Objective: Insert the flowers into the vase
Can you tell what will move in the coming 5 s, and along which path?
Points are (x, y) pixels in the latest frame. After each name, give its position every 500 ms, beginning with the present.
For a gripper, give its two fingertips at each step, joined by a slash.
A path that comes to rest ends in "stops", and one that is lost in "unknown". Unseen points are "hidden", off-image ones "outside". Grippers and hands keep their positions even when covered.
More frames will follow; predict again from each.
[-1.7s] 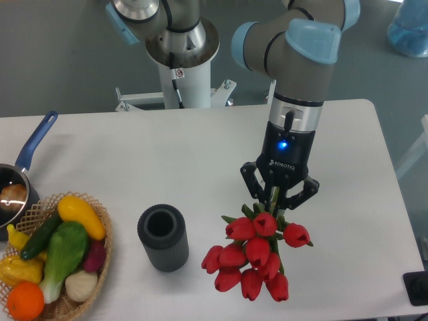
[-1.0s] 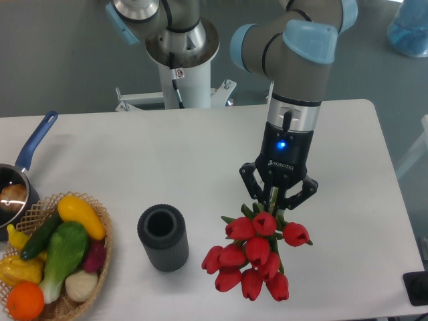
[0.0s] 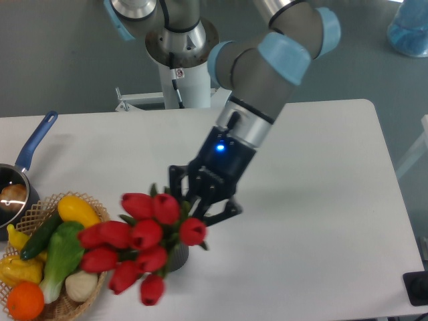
red tulip bouquet: (143, 242) (114, 240) (85, 239) (74, 239) (78, 241) (84, 244) (92, 245) (100, 243) (106, 232) (112, 223) (118, 220)
gripper: (184, 241)/(176, 235) (131, 238)/(124, 231) (120, 238)/(113, 231) (123, 239)/(116, 231) (122, 239)/(115, 232) (127, 244)/(120, 236) (128, 247)/(121, 239) (129, 243)/(122, 235) (136, 237)/(129, 228) (138, 236)/(131, 225) (143, 232)/(135, 222)

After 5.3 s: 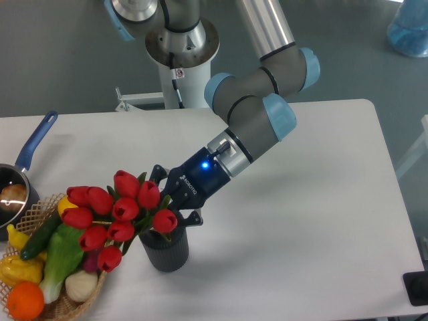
red tulip bouquet: (122, 218) (129, 216) (136, 216) (139, 217) (141, 217) (144, 217) (147, 217) (151, 217) (153, 217) stops
gripper: (143, 232)/(136, 222) (147, 230)/(140, 221) (154, 230)/(146, 220) (154, 230)/(147, 220) (154, 231)/(147, 221) (154, 231)/(147, 221) (157, 231)/(150, 221) stops

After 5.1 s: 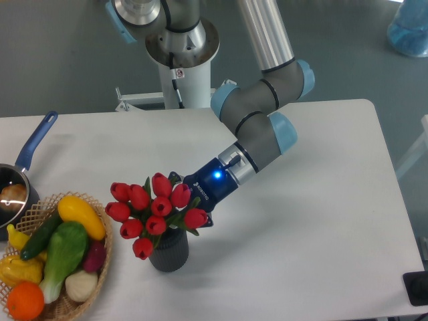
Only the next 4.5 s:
red tulip bouquet: (156, 215) (157, 206) (159, 198) (160, 190) (160, 203) (160, 215) (155, 220) stops
gripper: (160, 232)/(153, 222) (165, 236)/(151, 215) (169, 238)/(149, 211) (170, 238)/(149, 209) (176, 240)/(152, 208) (179, 239)/(153, 207) (191, 237)/(163, 205) (230, 230)/(196, 204) (304, 202)/(264, 189) (381, 143)/(336, 142)

